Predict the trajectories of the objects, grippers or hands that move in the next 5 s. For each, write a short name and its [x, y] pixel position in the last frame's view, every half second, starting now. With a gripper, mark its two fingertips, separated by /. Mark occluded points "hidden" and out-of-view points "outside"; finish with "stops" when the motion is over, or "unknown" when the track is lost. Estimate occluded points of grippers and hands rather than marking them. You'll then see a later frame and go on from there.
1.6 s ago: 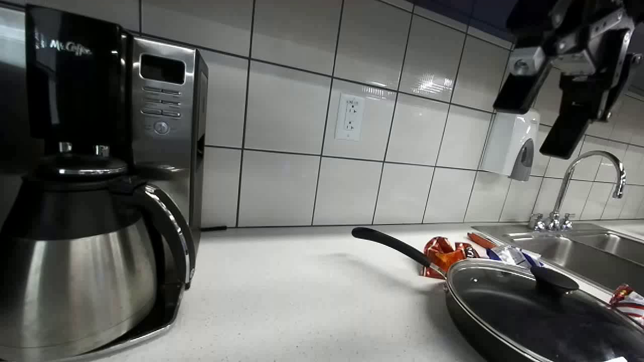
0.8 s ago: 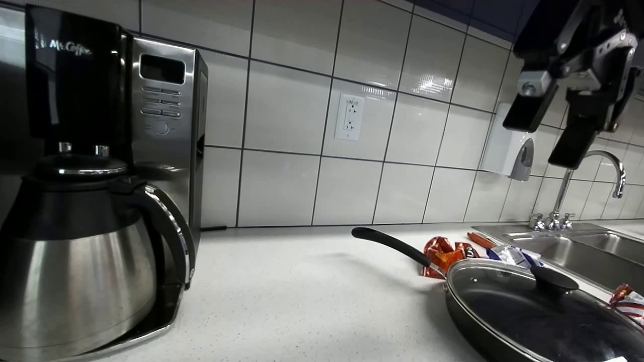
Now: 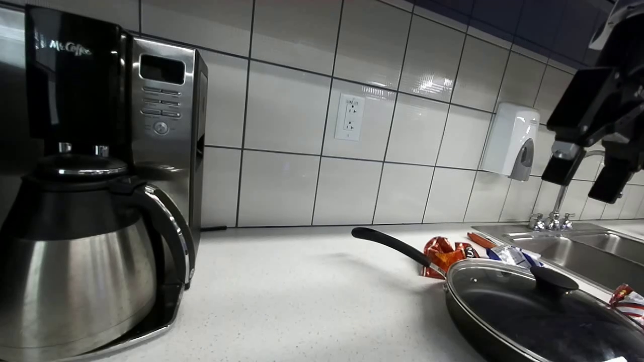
glass pan lid with black knob: [548, 311] [548, 311] [548, 311] [548, 311] [548, 311] [548, 311] [548, 311] [548, 311] [547, 310] [541, 295] [518, 289]
gripper: [595, 198]/[557, 185] [607, 216]/[566, 207] [607, 235]/[562, 229] [609, 259]/[561, 255] [607, 281]/[558, 279] [589, 282]/[541, 280] [569, 282]/[523, 280] [554, 284]/[521, 283] [552, 283]/[522, 282] [543, 263]/[515, 262] [525, 253]/[496, 254]

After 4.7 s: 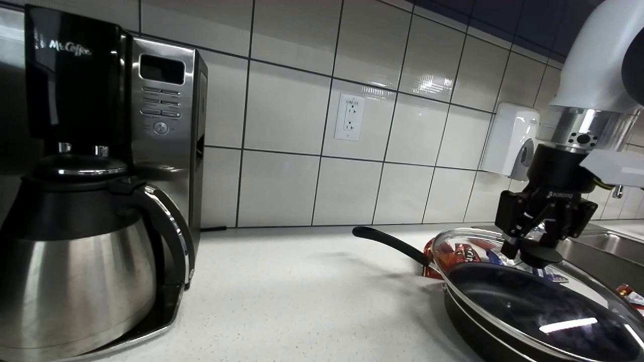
glass pan lid with black knob: [536, 288] [502, 291] [468, 294] [433, 297] [390, 313] [376, 331] [365, 345] [357, 349] [359, 354] stops
gripper: [537, 256]/[508, 256] [512, 249]/[483, 251] [477, 243]/[447, 248] [431, 248]/[401, 256] [393, 264]/[360, 276] [382, 288]/[347, 302] [380, 313]/[343, 327] [374, 320]/[334, 330] [380, 334]/[338, 343] [388, 350]/[345, 358] [390, 348]/[347, 355]

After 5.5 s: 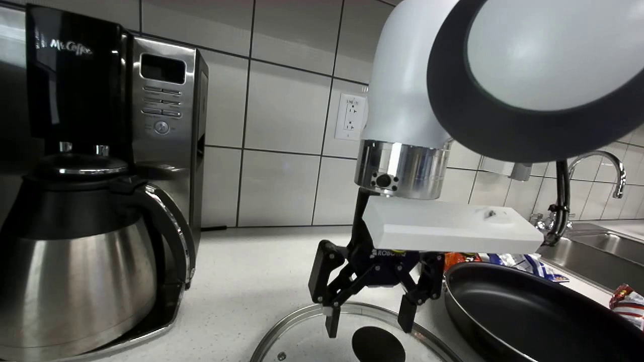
gripper: [399, 325]/[334, 333] [404, 277]/[340, 277] [434, 245]/[375, 241] [468, 236]/[415, 231] [495, 235]/[444, 228] [519, 233]/[469, 224] [535, 232]/[485, 222] [535, 231]/[485, 222] [534, 235]/[482, 224] [527, 239]/[477, 229] [509, 244]/[462, 234]

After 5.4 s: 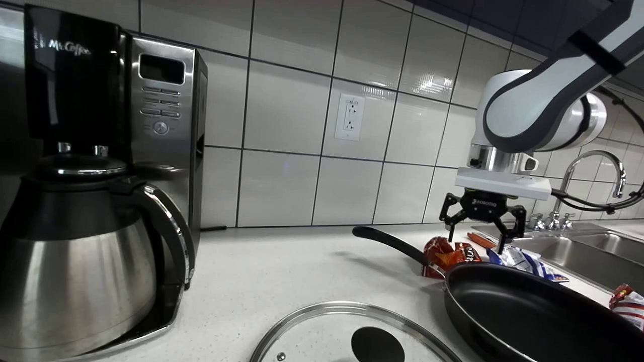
red Doritos chip bag: [450, 259] [450, 259] [450, 259] [451, 259] [452, 259] [453, 257] [449, 246] [445, 231] [443, 222] [447, 222] [456, 230]
gripper: [497, 252]/[452, 242] [488, 255]/[445, 246] [484, 257]/[442, 248] [476, 260]/[445, 253] [462, 259]/[456, 257] [458, 256]/[457, 256] [453, 242]/[453, 242] [448, 225]/[448, 225] [446, 216]/[446, 216] [450, 215]/[449, 215] [458, 222]/[458, 222]

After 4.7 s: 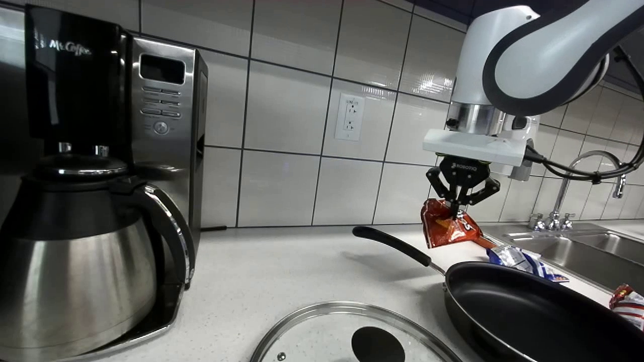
red Doritos chip bag: [449, 224] [462, 236] [487, 256] [509, 278] [511, 290] [493, 292] [486, 291] [486, 291] [483, 291] [484, 292] [489, 294]
gripper: [452, 218]/[452, 218] [466, 227]/[466, 227] [494, 245]/[493, 245] [515, 267]/[514, 267] [516, 282]/[516, 281] [495, 285]/[494, 285] [481, 287]/[481, 287] [482, 287]/[481, 287] [501, 290]/[470, 285] [524, 285]/[468, 278] [532, 286]/[475, 280]

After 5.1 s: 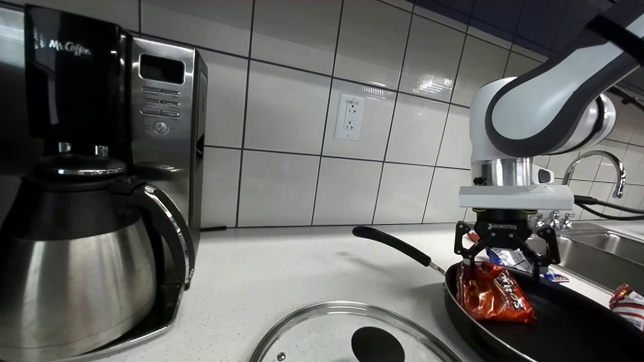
gripper: [532, 286]/[475, 279] [527, 269]/[471, 262] [530, 253]/[475, 244] [534, 244]/[482, 234] [532, 243]/[485, 232] [541, 246]/[496, 237] [547, 253]/[503, 245] [544, 260]/[502, 251] [540, 262]/[502, 254] [527, 263]/[513, 260] [520, 261]/[520, 261]

